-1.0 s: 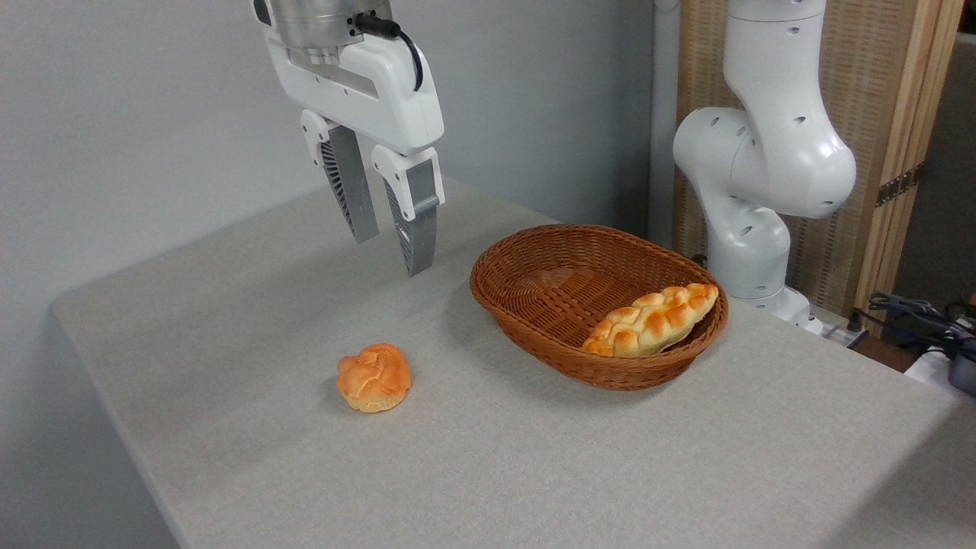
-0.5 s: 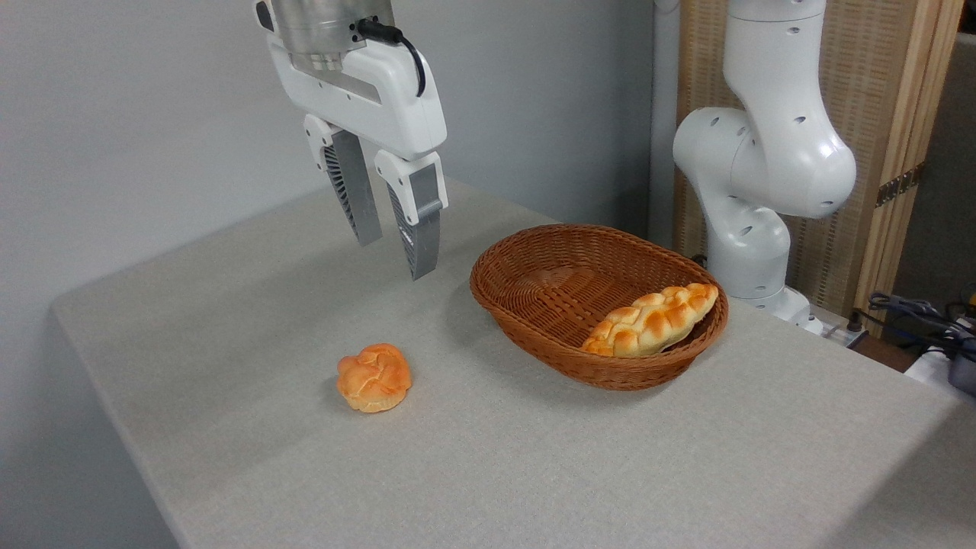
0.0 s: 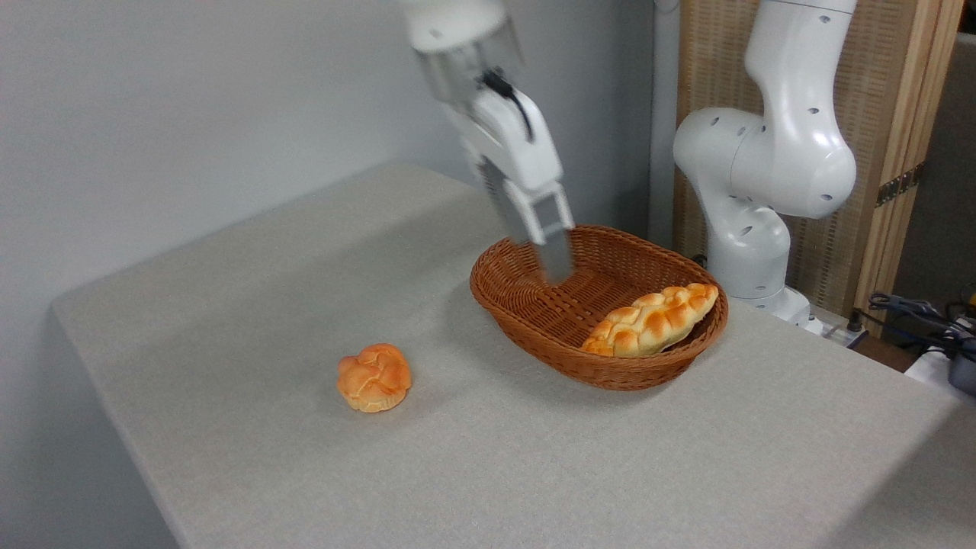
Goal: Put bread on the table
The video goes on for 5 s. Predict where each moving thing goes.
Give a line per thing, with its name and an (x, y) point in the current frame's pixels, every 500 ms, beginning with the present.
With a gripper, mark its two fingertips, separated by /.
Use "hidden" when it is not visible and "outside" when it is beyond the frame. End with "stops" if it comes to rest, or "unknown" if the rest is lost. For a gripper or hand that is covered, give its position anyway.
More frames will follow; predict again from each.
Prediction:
long braided bread loaf: (651, 323) (650, 325) (651, 325) (650, 325) (611, 299) (560, 278) (476, 393) (464, 443) (470, 456) stops
robot gripper: (523, 244)/(560, 279) (648, 313)/(689, 342) (653, 322)/(680, 348) (648, 322)/(674, 348) (609, 293)/(630, 316) (562, 271)/(585, 294) (475, 374)/(510, 397) (449, 410)/(503, 439) (403, 358)/(468, 389) (364, 260)/(420, 291) (370, 254)/(427, 287)

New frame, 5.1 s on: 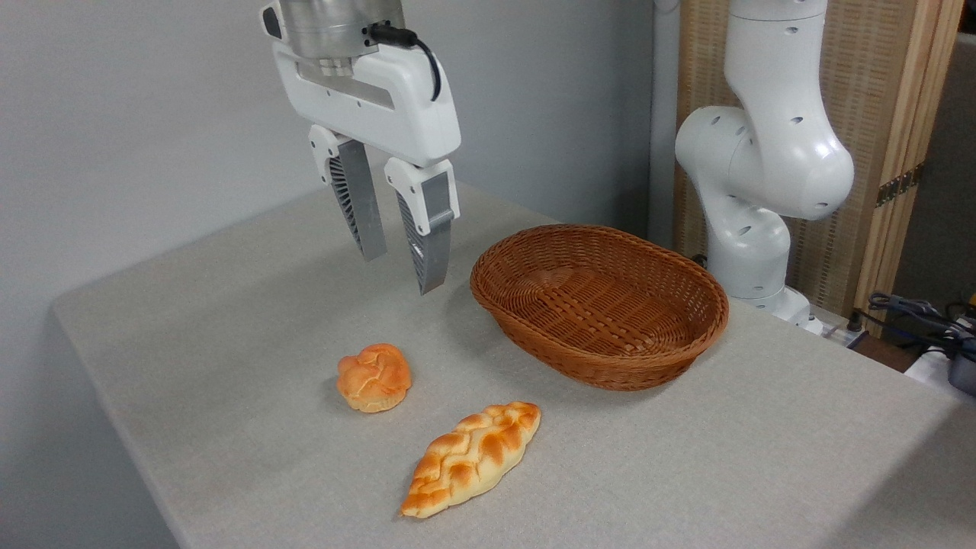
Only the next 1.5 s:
robot gripper: (374, 258)/(432, 291) (368, 249)/(419, 284) stops

